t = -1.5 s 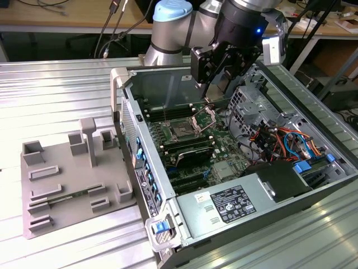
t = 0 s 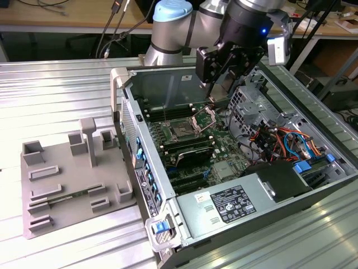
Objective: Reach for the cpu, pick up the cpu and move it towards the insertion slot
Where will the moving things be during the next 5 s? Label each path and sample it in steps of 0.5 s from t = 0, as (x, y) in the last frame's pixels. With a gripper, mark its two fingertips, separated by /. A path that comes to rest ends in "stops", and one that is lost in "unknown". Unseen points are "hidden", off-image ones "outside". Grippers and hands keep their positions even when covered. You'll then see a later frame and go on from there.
square CPU chip: (219, 93) (220, 93) (222, 93) (223, 93) (224, 93) (225, 93) (227, 93) stops
gripper: (223, 91)/(206, 94) (225, 91)/(207, 94) (226, 90)/(209, 94) (227, 90)/(210, 94) (228, 90)/(211, 94) (230, 90)/(213, 94) (231, 90)/(215, 94) stops

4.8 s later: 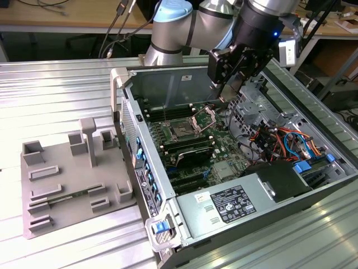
square CPU chip: (228, 94) (229, 94) (230, 94) (231, 94) (232, 94) (233, 94) (234, 95) (234, 95) (235, 95) (236, 95) (239, 95)
gripper: (233, 91)/(216, 95) (233, 91)/(217, 95) (234, 92)/(218, 95) (235, 92)/(219, 95) (236, 92)/(220, 95) (236, 92)/(220, 95) (237, 92)/(221, 95) (238, 92)/(222, 96) stops

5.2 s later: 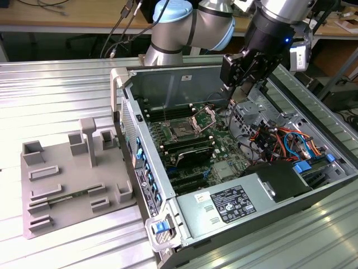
gripper: (241, 93)/(226, 96) (243, 93)/(228, 97) (244, 93)/(229, 97) (245, 94)/(230, 97) (245, 94)/(230, 97) (246, 94)/(231, 97) (246, 94)/(231, 98) stops

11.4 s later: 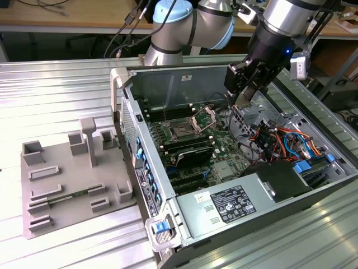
square CPU chip: (242, 101) (241, 101) (239, 101) (238, 100) (236, 100) (232, 100) (226, 101) (222, 101) (220, 100) (219, 99) (217, 100)
gripper: (245, 99)/(231, 102) (245, 99)/(231, 103) (244, 99)/(230, 103) (242, 98)/(228, 101) (240, 98)/(225, 101) (236, 98)/(222, 101) (229, 99)/(214, 103) (226, 99)/(211, 103) (225, 98)/(209, 100) (224, 97)/(208, 98) (222, 97)/(207, 99)

